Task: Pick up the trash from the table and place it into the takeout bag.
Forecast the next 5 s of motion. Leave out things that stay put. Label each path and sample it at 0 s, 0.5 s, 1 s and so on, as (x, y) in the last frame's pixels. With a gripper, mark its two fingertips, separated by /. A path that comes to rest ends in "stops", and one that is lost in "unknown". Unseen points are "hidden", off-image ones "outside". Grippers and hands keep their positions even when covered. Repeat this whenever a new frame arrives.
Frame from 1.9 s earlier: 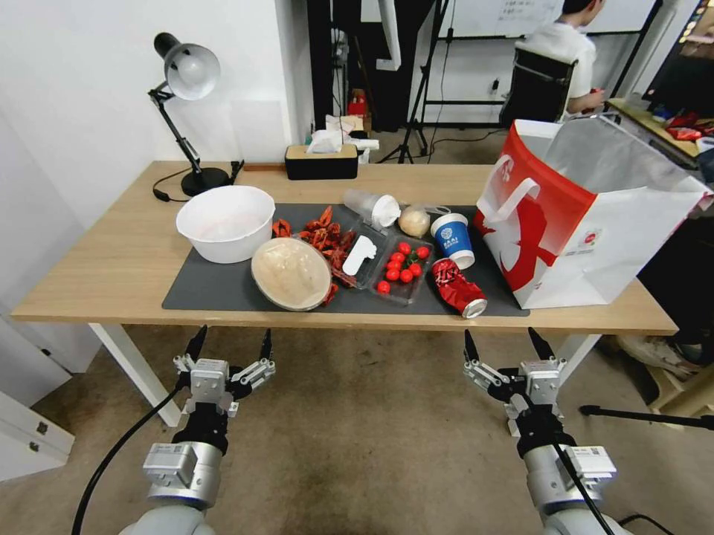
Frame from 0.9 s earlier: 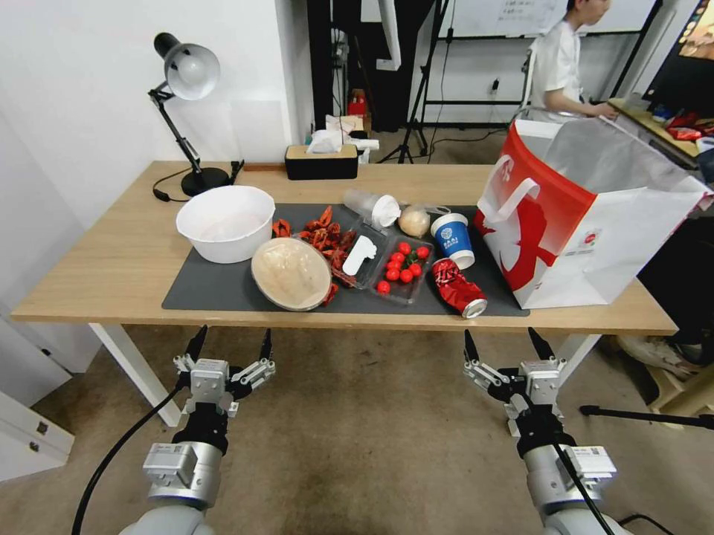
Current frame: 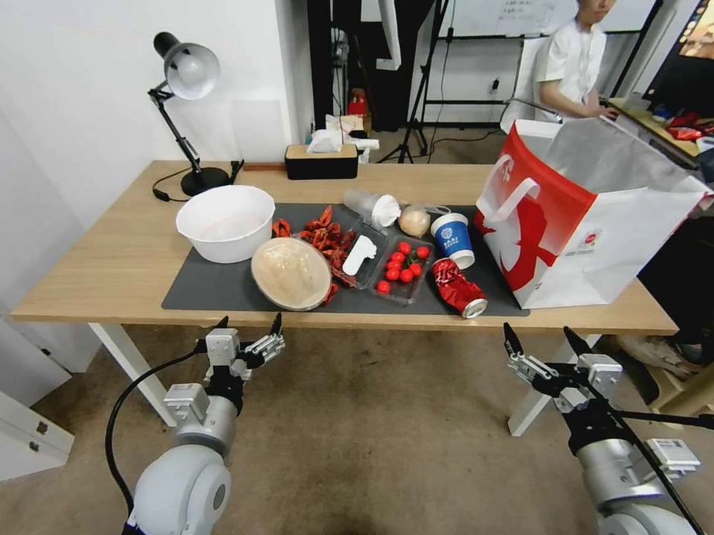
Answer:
crushed red soda can: (459, 288) (459, 288) (459, 288) (459, 287) (460, 285) (461, 284) (460, 288) (458, 289) (457, 287) (476, 255) (527, 200)
robot's left gripper: (229, 318)/(280, 315) (222, 320)/(274, 317) (224, 323)/(276, 321) (210, 329)/(263, 325) (210, 334)/(263, 329) (210, 335)/(263, 330) (207, 334)/(260, 329) (205, 332)/(258, 327) stops
robot's right gripper: (565, 329)/(507, 325) (546, 324)/(491, 324) (523, 271)/(473, 276) (478, 272)/(437, 278) (481, 280)/(439, 284) (484, 282)/(442, 287) (483, 283)/(446, 287) (470, 287)/(454, 289) (471, 290)/(457, 291) (489, 263)/(484, 263) (500, 215)/(495, 216)

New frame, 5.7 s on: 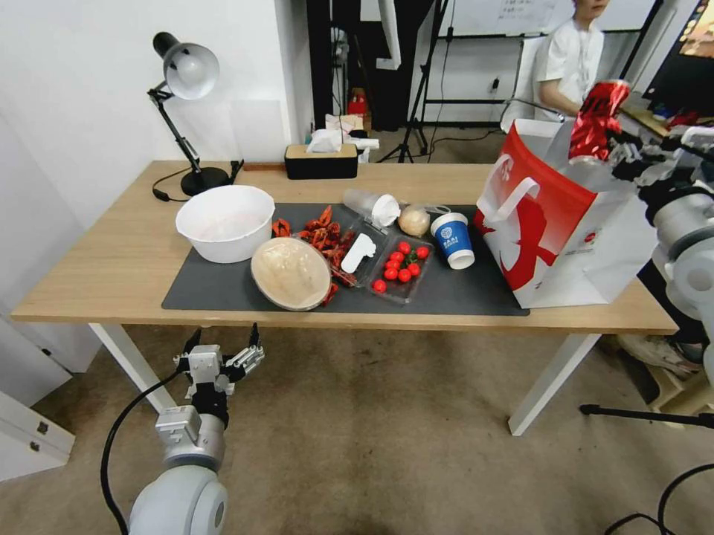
robot's right gripper: (622, 131)/(615, 130) (620, 147)/(590, 145) (633, 150)/(576, 146) (637, 128)/(576, 126) (585, 147)/(527, 152) (535, 232)/(479, 241) (521, 305)/(464, 309) (526, 337)/(469, 335) (520, 341)/(464, 340) (506, 330)/(451, 332) (462, 281)/(413, 288)

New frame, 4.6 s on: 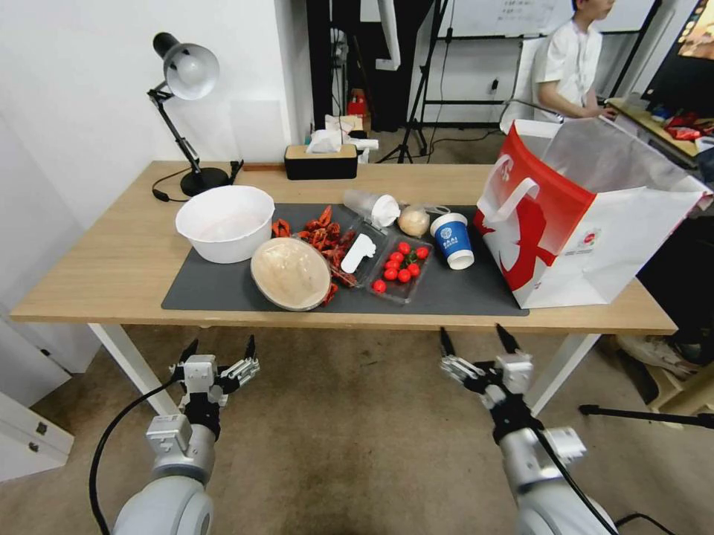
robot's right gripper: (489, 322)/(437, 327) (462, 274)/(413, 279) (473, 259)/(426, 260) (479, 245)/(433, 244) (480, 246)/(435, 245) (482, 245)/(438, 242) (480, 247)/(437, 245) (481, 250)/(438, 247) (482, 254)/(439, 251) (477, 253)/(442, 251) (470, 251)/(447, 250)

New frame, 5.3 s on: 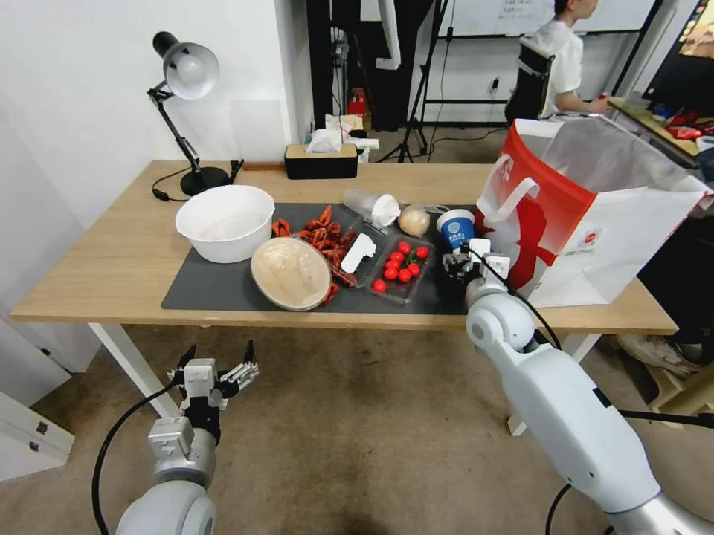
blue and white paper cup: (459, 236) (459, 228) (454, 211) (546, 133) (603, 118) hidden hidden hidden hidden hidden hidden
robot's right gripper: (471, 250)/(449, 249) (479, 241)/(455, 241) (467, 233)/(442, 237) (527, 166)/(497, 169) (630, 141)/(591, 139) (639, 146)/(570, 143) (585, 156)/(522, 158) (526, 236)/(471, 244) (518, 299)/(466, 308) (515, 321)/(465, 326) (519, 325)/(468, 327)

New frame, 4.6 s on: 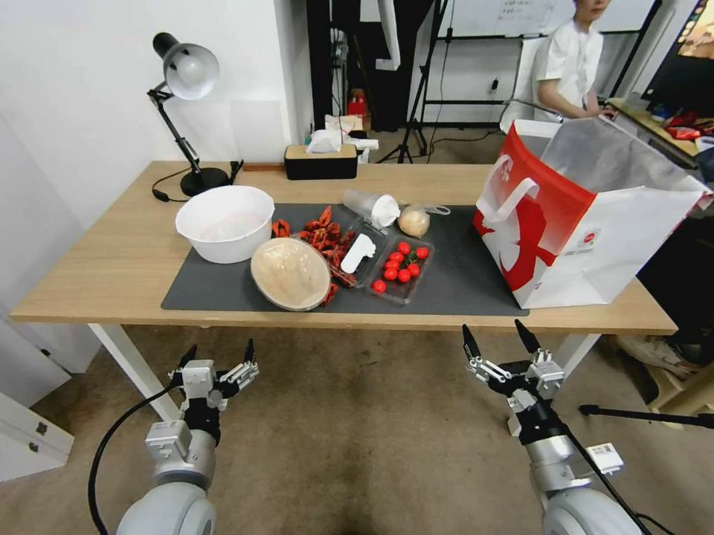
robot's right gripper: (516, 322)/(465, 328) (520, 326)/(469, 328) (522, 324)/(471, 326) (502, 287)/(452, 292) (479, 256)/(431, 263) (469, 232)/(425, 237) (461, 219)/(419, 223) (459, 210)/(419, 215) (450, 207)/(412, 214) (443, 205)/(406, 212) (437, 215)/(400, 220)

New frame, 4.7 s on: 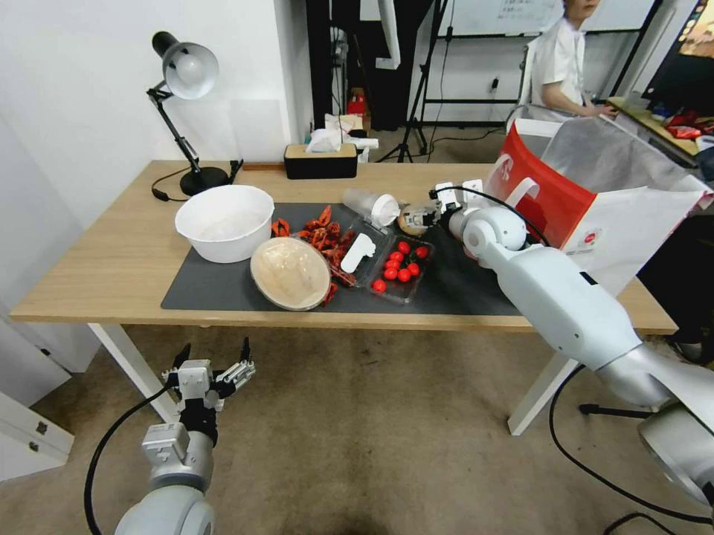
bun in clear plastic bag: (415, 221) (415, 220) (415, 219) (417, 218) (419, 217) (422, 217) (430, 211) (442, 203) (460, 173) (478, 136) (504, 114)
robot's right gripper: (440, 208)/(403, 214) (438, 218)/(401, 222) (442, 218)/(406, 221) (438, 223)/(403, 225) (440, 220)/(404, 222) (433, 220)/(412, 222) (428, 220)/(420, 221) (445, 206)/(442, 206) (460, 186)/(457, 188) (476, 152)/(473, 154) (492, 111)/(488, 113)

